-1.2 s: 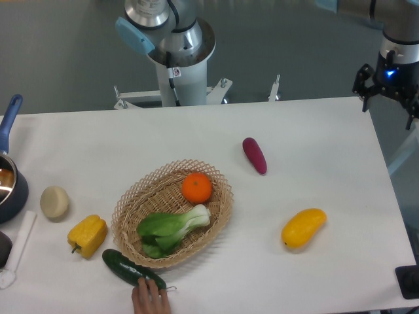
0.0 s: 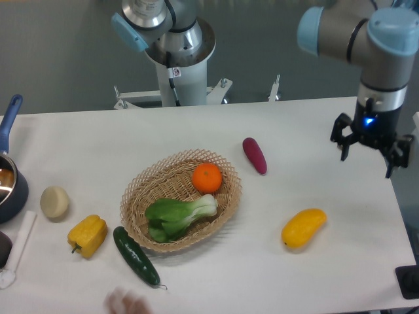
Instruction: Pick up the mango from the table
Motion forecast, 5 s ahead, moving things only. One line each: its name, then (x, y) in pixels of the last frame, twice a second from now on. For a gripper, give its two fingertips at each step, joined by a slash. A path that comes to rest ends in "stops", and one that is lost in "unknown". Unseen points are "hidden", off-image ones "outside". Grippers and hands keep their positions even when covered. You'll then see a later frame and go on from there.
gripper: (390, 171)/(349, 157) (368, 200)/(332, 184) (352, 222)/(318, 204) (331, 230)/(300, 210) (327, 230)/(298, 209) (324, 230)/(295, 209) (320, 232)/(292, 211) (319, 233)/(291, 212) (317, 233)/(293, 214) (315, 230)/(300, 220) (327, 228)/(306, 220)

